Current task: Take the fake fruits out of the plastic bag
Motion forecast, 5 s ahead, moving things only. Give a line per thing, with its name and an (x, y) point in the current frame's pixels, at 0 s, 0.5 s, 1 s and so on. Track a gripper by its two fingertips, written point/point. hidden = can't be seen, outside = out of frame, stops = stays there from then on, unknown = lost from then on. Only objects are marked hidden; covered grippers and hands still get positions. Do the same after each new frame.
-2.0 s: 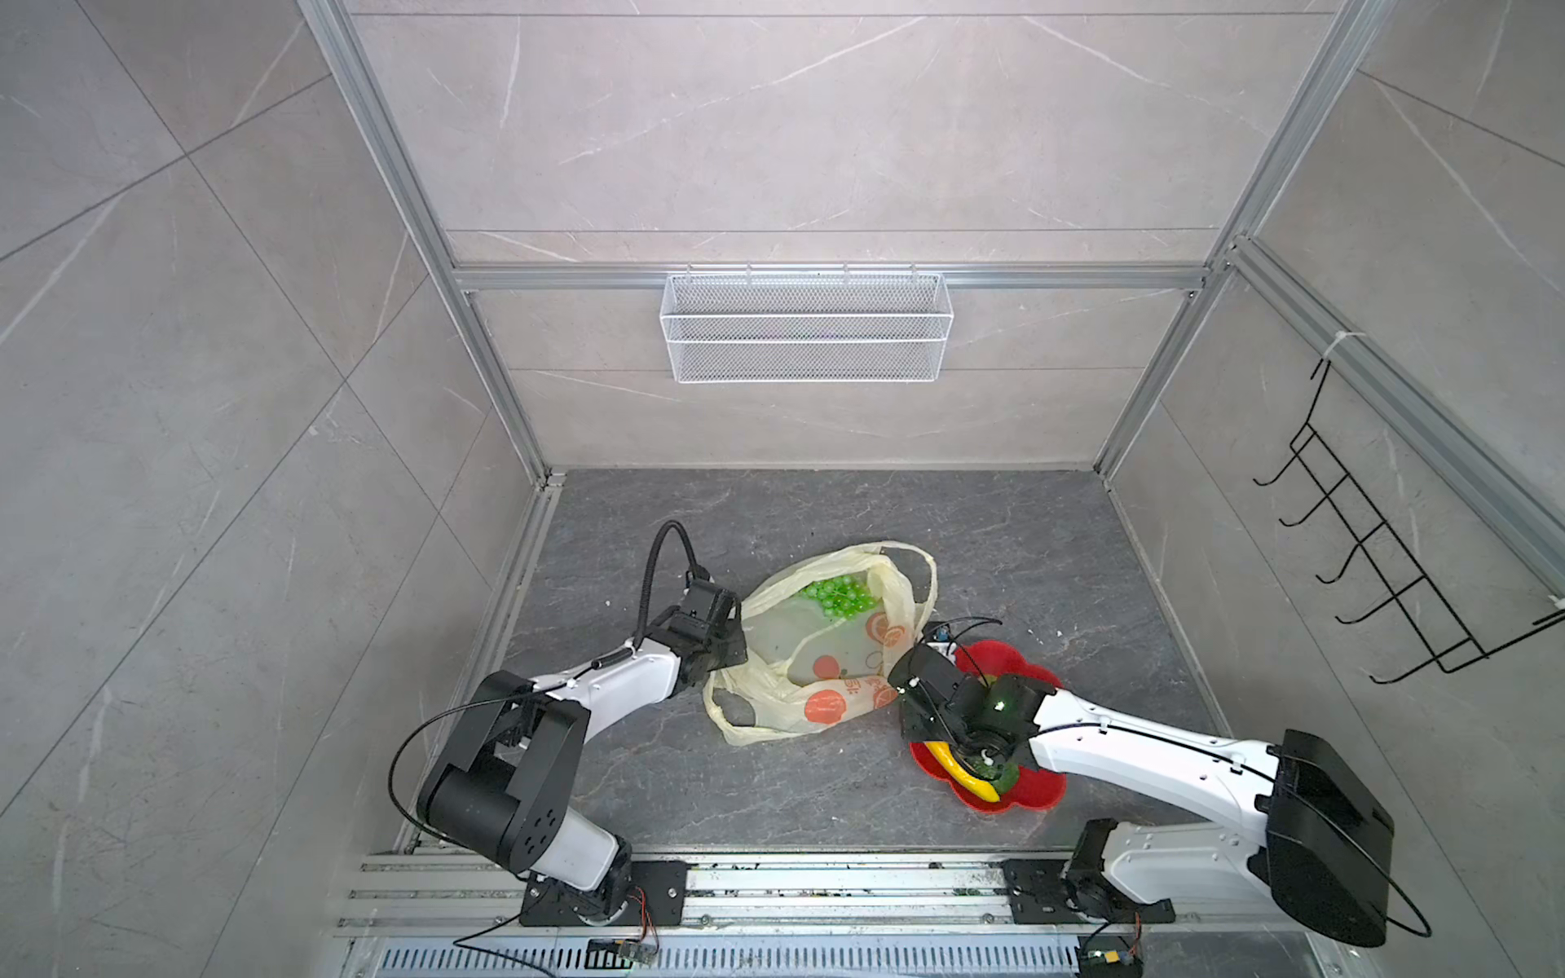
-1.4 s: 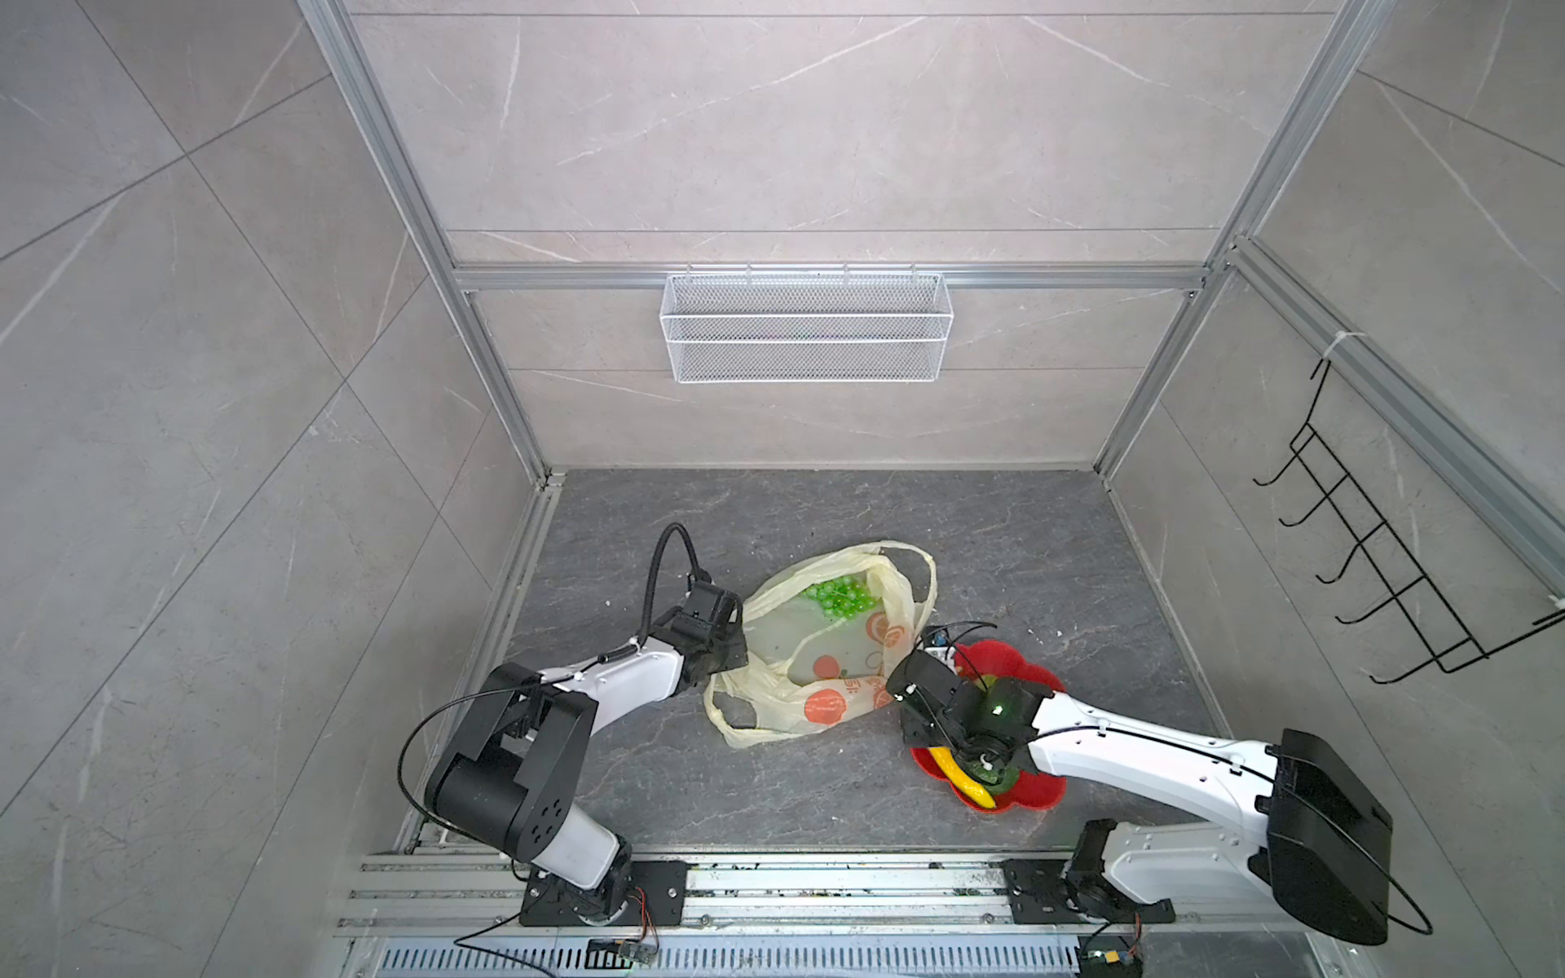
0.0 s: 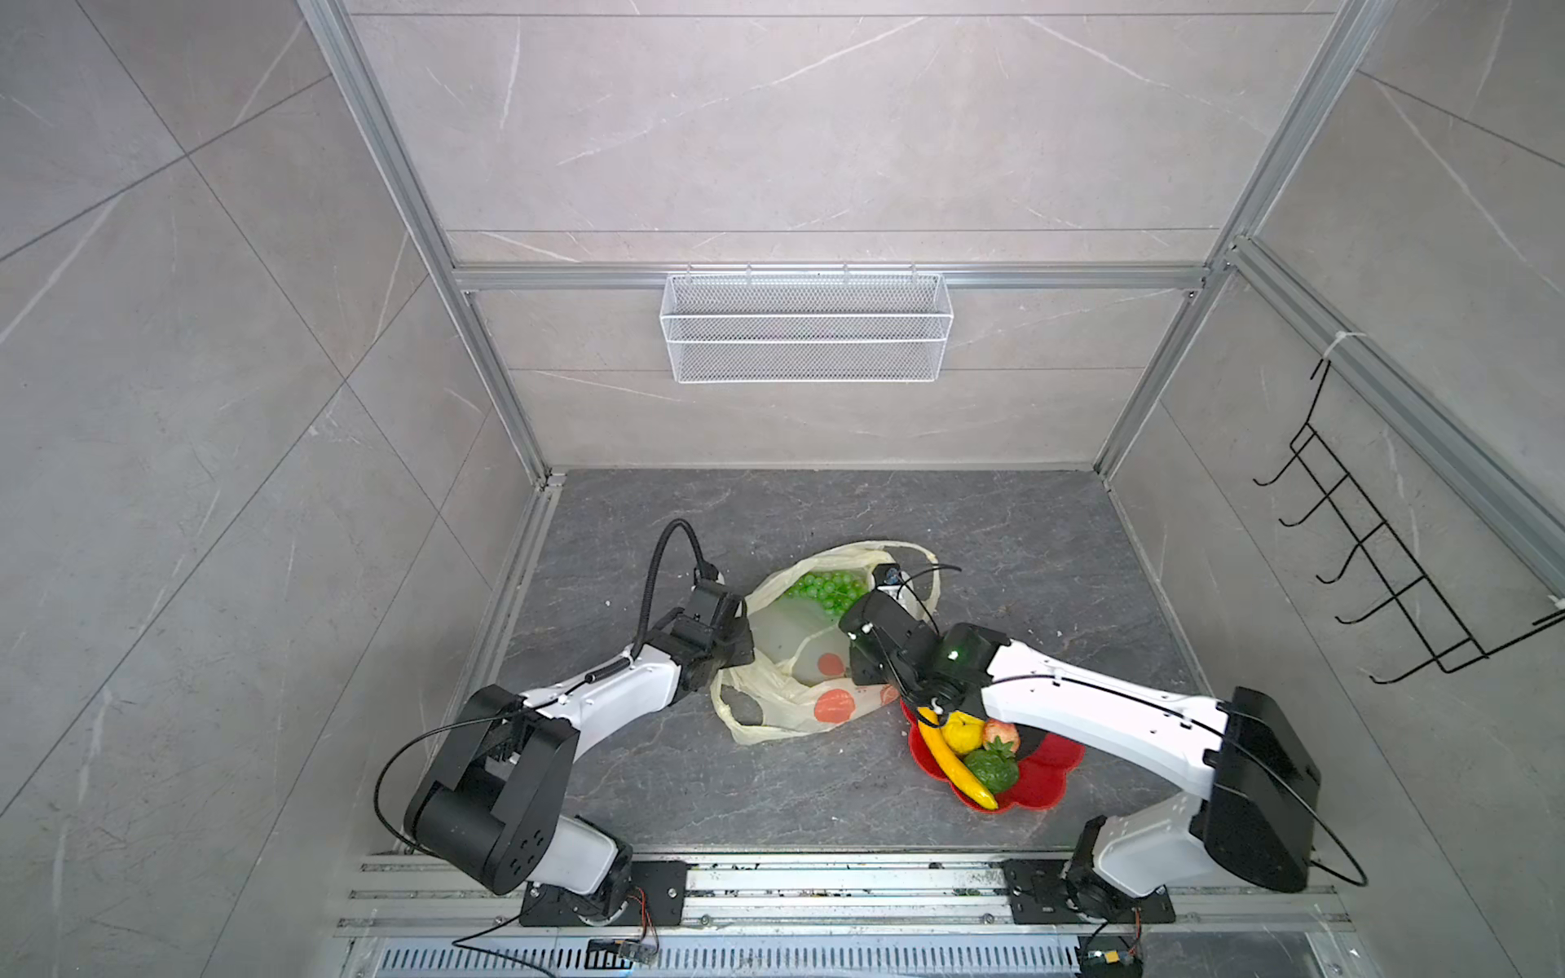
green grape bunch: (831, 592) (829, 592) (831, 592) (835, 591) (816, 579) (812, 579) (810, 575) (807, 575) (801, 577) (794, 582) (823, 578)
right gripper: (856, 675)/(871, 650) (856, 619)/(863, 594) (854, 601)/(863, 579) (847, 595)/(857, 572) (824, 601)/(834, 574) (821, 599)/(830, 572) (806, 593)/(816, 566) (805, 590)/(812, 567) (808, 585)/(814, 571) (811, 583)/(816, 570) (841, 577)/(843, 565)

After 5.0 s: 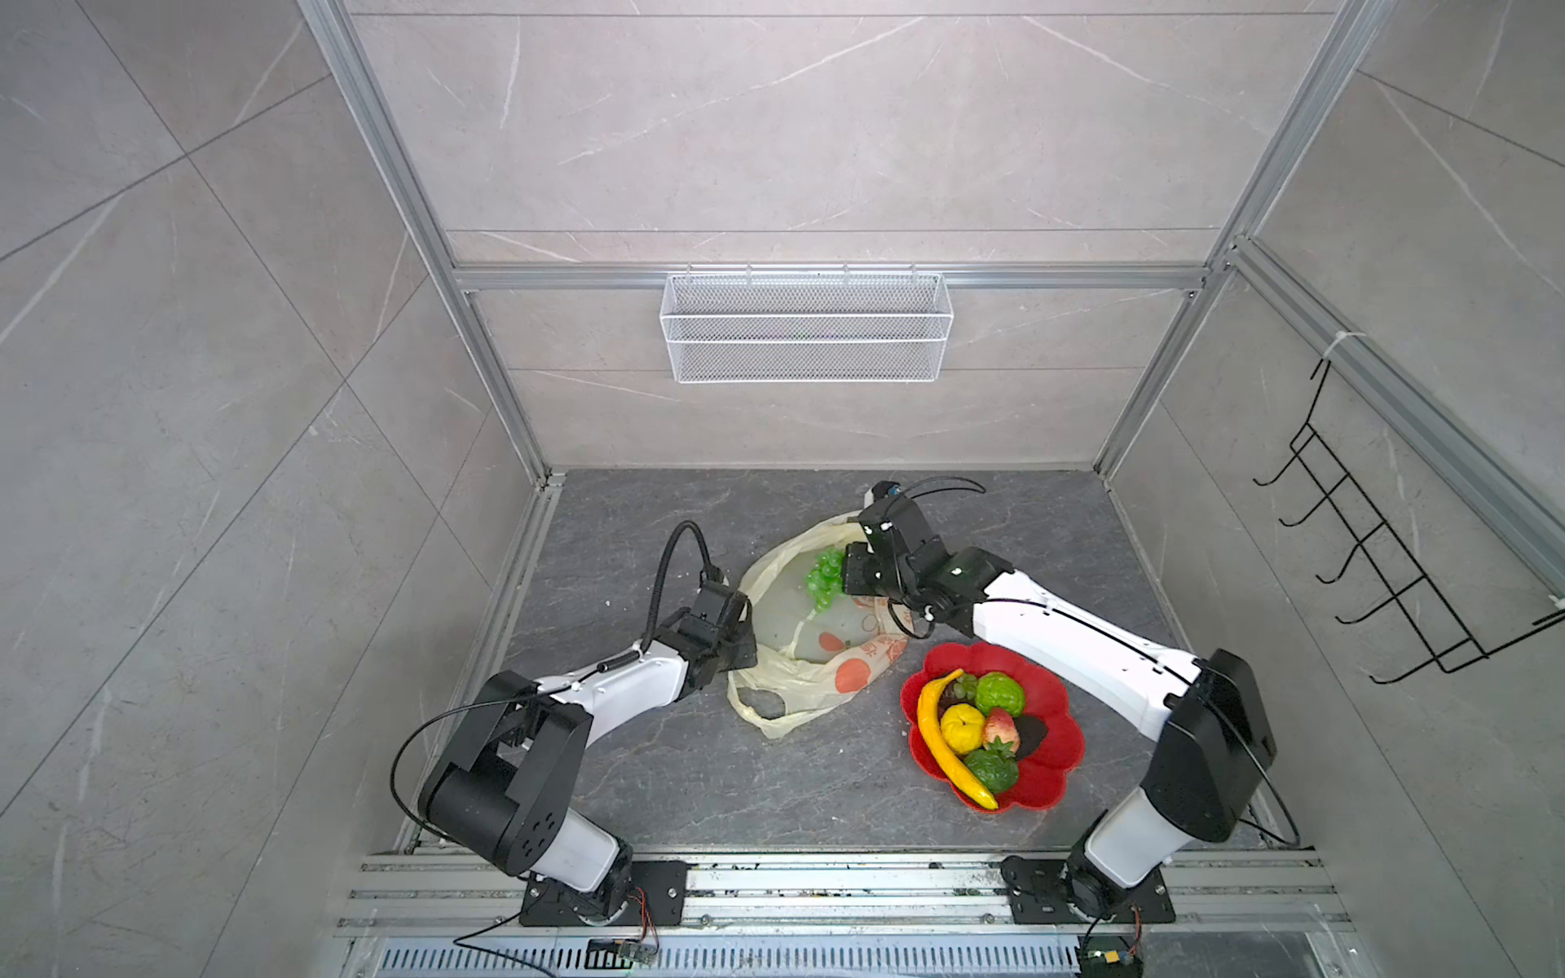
cream printed plastic bag: (819, 626) (821, 626) (822, 626) (822, 626) (822, 626) (822, 626) (822, 626) (822, 626) (822, 626) (825, 621) (853, 581)
green grape bunch: (826, 577) (910, 589) (961, 620) (992, 650) (1004, 664) (1010, 670) (1013, 673) (1015, 677) (1017, 682) (1023, 688) (1027, 692)
left gripper: (751, 641)/(756, 650) (751, 641)/(756, 650) (751, 641)/(756, 650) (751, 641)/(756, 650) (751, 641)/(756, 650) (751, 641)/(756, 650) (751, 641)/(756, 650) (751, 641)/(756, 650) (751, 641)/(756, 650) (755, 633)/(760, 643) (785, 574)/(790, 584)
right gripper: (844, 577)/(846, 565) (927, 592)/(931, 578) (976, 616)/(981, 602) (1004, 640)/(1009, 628) (1016, 662)/(1021, 650) (1022, 678)/(1028, 666) (1025, 692)/(1032, 680) (1026, 704)/(1034, 691) (1023, 715)/(1032, 698) (1030, 714)/(1040, 689) (1050, 700)/(1058, 670)

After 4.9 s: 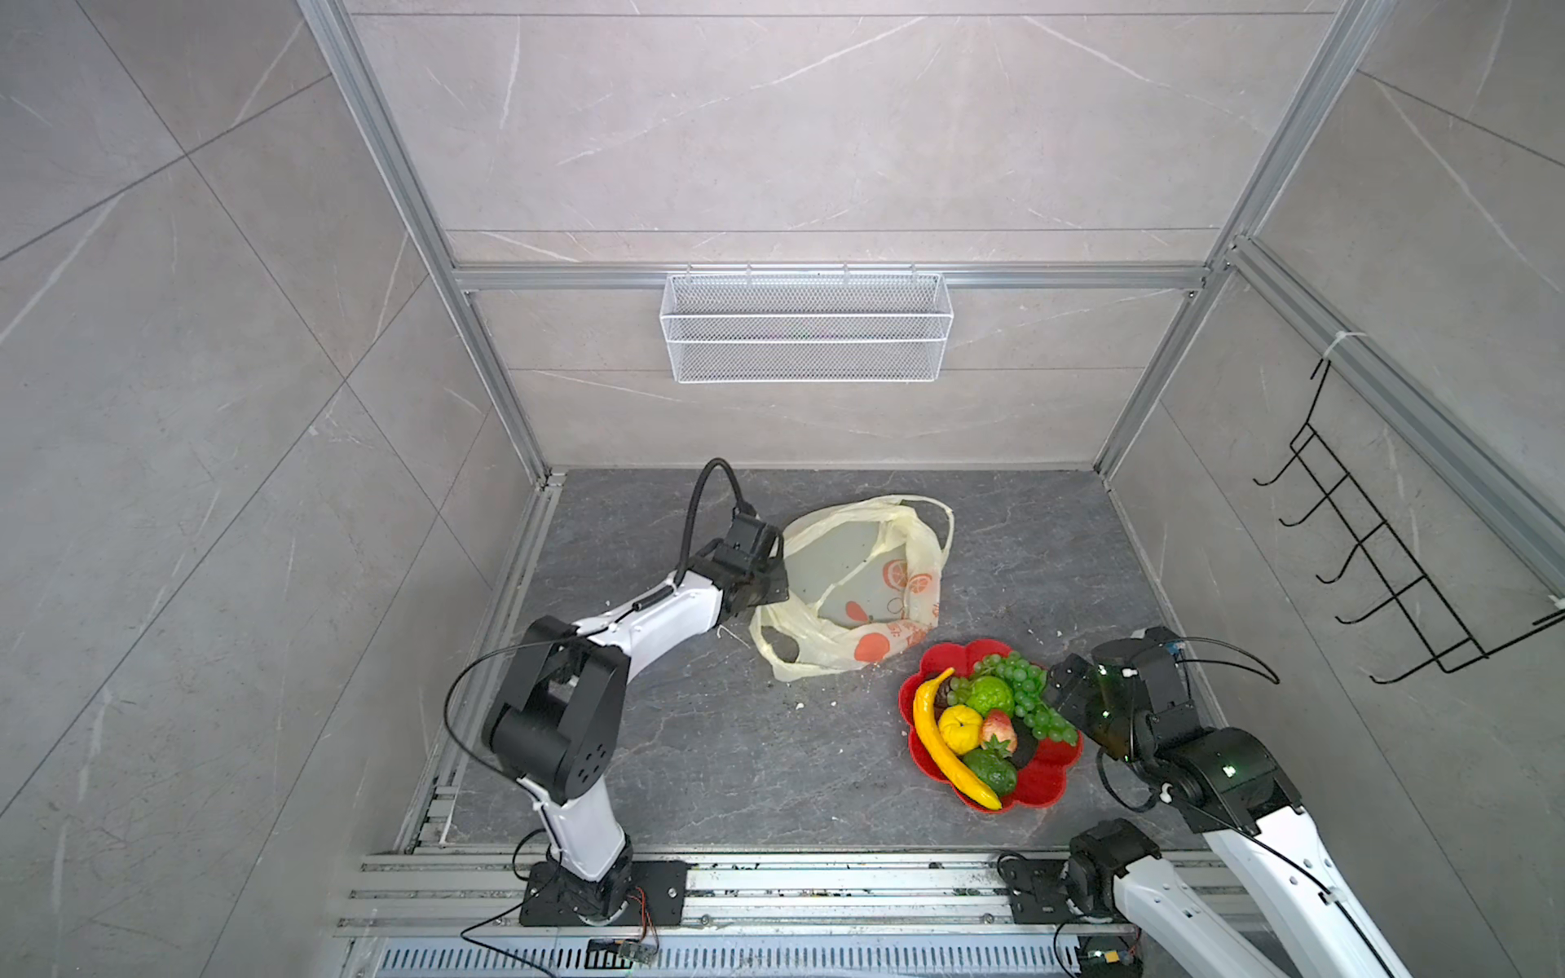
cream printed plastic bag: (849, 587) (883, 545) stops
green grape bunch: (1027, 692) (1027, 692) (1027, 692) (1025, 691) (1023, 690) (1012, 687) (995, 682) (927, 663) (895, 653) stops
red flower-shaped bowl: (988, 724) (988, 724) (988, 724) (988, 724) (988, 724) (978, 720) (961, 714) (895, 694) (861, 682) stops
yellow banana: (944, 746) (944, 746) (944, 746) (944, 746) (944, 746) (933, 744) (915, 740) (851, 726) (819, 714) stops
yellow lemon: (959, 729) (959, 729) (959, 729) (959, 729) (959, 729) (947, 725) (927, 719) (861, 702) (829, 694) stops
bumpy light green fruit: (990, 697) (990, 697) (990, 697) (990, 697) (990, 697) (978, 694) (957, 689) (890, 670) (858, 660) stops
pink-red strawberry: (998, 733) (998, 733) (998, 733) (998, 733) (998, 733) (985, 730) (964, 724) (895, 704) (863, 694) stops
green avocado: (990, 770) (990, 770) (990, 770) (990, 770) (990, 770) (978, 767) (957, 760) (890, 738) (858, 729) stops
left gripper: (780, 582)/(785, 592) (817, 523)/(822, 531) (797, 553)/(814, 543) (845, 606)/(857, 605) (893, 659)/(900, 667) (905, 678)/(910, 690) (894, 676)/(897, 688) (834, 667)/(836, 680) (797, 660)/(800, 677) (746, 638)/(758, 665) (660, 612)/(690, 619)
right gripper: (1052, 699)/(1059, 670) (1039, 702)/(1052, 672) (1032, 702)/(1044, 672) (1028, 702)/(1040, 673) (1024, 702)/(1036, 674) (1021, 702)/(1034, 676) (1020, 704)/(1032, 677) (1012, 699)/(1025, 672) (1008, 697)/(1020, 670) (1029, 655)/(1049, 628) (1017, 637)/(1043, 616)

